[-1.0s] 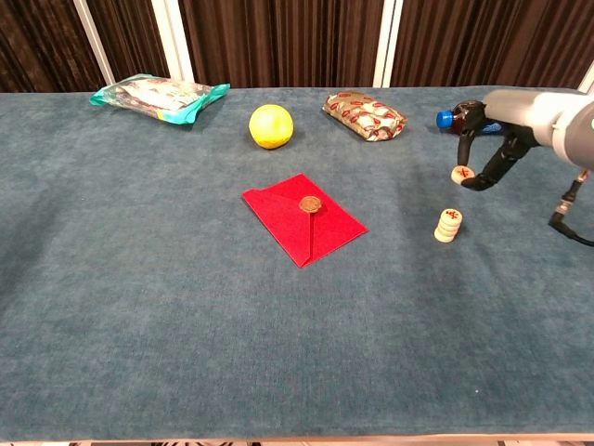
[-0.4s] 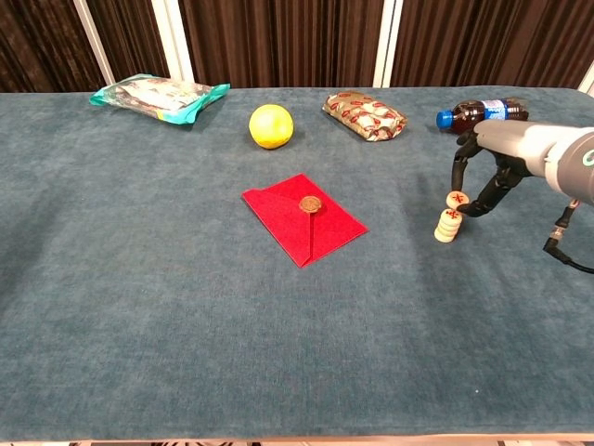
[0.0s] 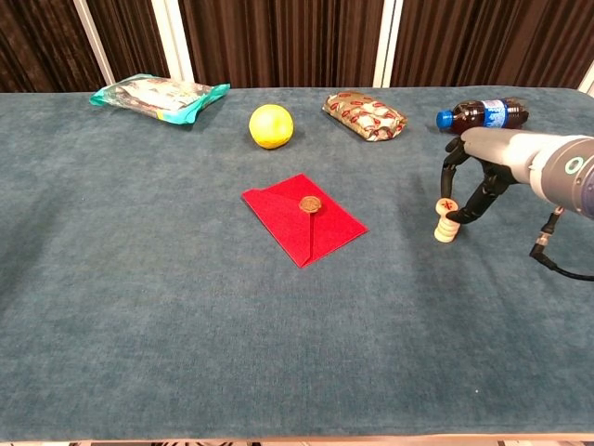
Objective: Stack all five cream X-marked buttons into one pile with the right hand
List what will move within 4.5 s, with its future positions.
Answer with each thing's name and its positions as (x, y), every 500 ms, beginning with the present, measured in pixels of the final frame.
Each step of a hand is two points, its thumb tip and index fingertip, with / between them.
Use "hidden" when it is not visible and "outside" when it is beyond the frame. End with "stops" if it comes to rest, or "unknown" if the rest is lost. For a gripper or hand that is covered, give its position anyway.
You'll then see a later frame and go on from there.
right black robot hand: (448, 216)/(445, 197) (453, 216)/(450, 198) (453, 219)/(451, 201) (452, 219)/(449, 201) (453, 217)/(449, 201) (442, 216)/(438, 199) (435, 215)/(430, 197) (433, 213)/(430, 195) (437, 211)/(433, 194) (425, 185)/(414, 154)

